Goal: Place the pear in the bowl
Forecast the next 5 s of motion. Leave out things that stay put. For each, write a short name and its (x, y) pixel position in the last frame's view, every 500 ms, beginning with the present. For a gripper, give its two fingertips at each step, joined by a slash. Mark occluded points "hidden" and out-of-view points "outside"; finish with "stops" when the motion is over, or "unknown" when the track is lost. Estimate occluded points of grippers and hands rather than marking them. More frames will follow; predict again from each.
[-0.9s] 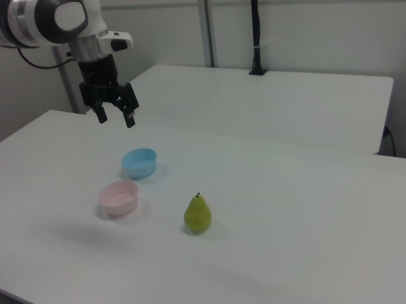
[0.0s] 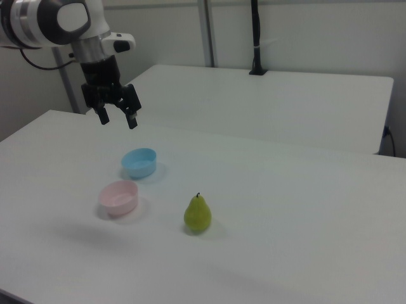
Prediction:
green pear: (198, 215) (198, 215) (198, 215) (198, 215) (198, 215) (191, 206) (164, 192) (129, 178) (118, 178) (118, 184) (118, 190)
gripper: (133, 127)/(108, 124) (166, 141)/(138, 137) (193, 171)/(164, 166) (211, 203)/(182, 198) (212, 215)/(185, 211) (207, 212)/(188, 209) (169, 189)/(151, 187) (133, 176)/(118, 174) (123, 184)/(108, 182) (128, 189)/(107, 186) (137, 157)/(113, 154)

